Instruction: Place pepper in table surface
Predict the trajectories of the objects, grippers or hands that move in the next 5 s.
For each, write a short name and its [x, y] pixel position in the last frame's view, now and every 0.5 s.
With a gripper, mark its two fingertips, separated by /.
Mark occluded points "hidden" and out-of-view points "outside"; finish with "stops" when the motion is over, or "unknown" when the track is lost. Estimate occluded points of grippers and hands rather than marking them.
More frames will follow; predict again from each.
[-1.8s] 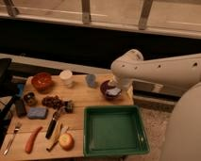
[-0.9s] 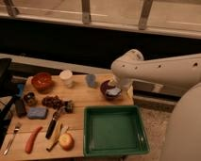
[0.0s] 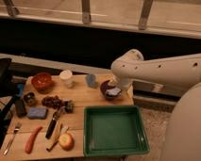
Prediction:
robot's right gripper: [113, 84]/[132, 96] [113, 84]/[132, 96] [105, 86]/[125, 95] [92, 91]/[114, 97] [81, 99]/[104, 101] [76, 102]/[99, 102] [71, 100]/[94, 99] [48, 97]/[72, 93] [28, 107]/[53, 98] [28, 108]/[53, 99] [26, 113]/[49, 106]

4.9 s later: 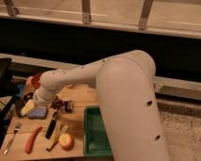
robot's right gripper: [27, 112]/[49, 105] [23, 115]/[46, 107] [19, 119]/[43, 109] [21, 124]/[46, 114] [22, 128]/[47, 118] [20, 131]/[45, 121] [22, 135]/[46, 125] [22, 138]/[46, 129] [19, 139]/[44, 130] [14, 141]/[39, 130] [15, 141]/[40, 130]

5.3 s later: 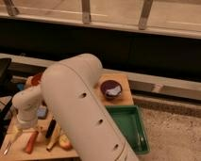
red chili pepper: [32, 140] [32, 140] [32, 141] [32, 141] [29, 143] [24, 146] [24, 146] [24, 144] [24, 144] [24, 144] [25, 143]
robot's right gripper: [15, 141]/[40, 130] [19, 143]/[45, 132] [18, 143]/[44, 133] [15, 144]/[41, 134] [22, 142]/[37, 136] [25, 141]/[30, 138] [20, 140]/[33, 134] [9, 146]/[34, 130] [13, 151]/[35, 132] [16, 154]/[37, 135] [25, 149]/[34, 141]

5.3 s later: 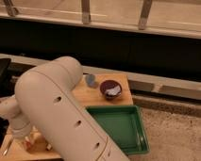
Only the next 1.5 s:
red chili pepper: [26, 142] [26, 143] [24, 131] [22, 119]
robot's right gripper: [28, 145]/[31, 143] [30, 146]/[31, 144] [28, 138]/[30, 137] [27, 121]/[29, 120]

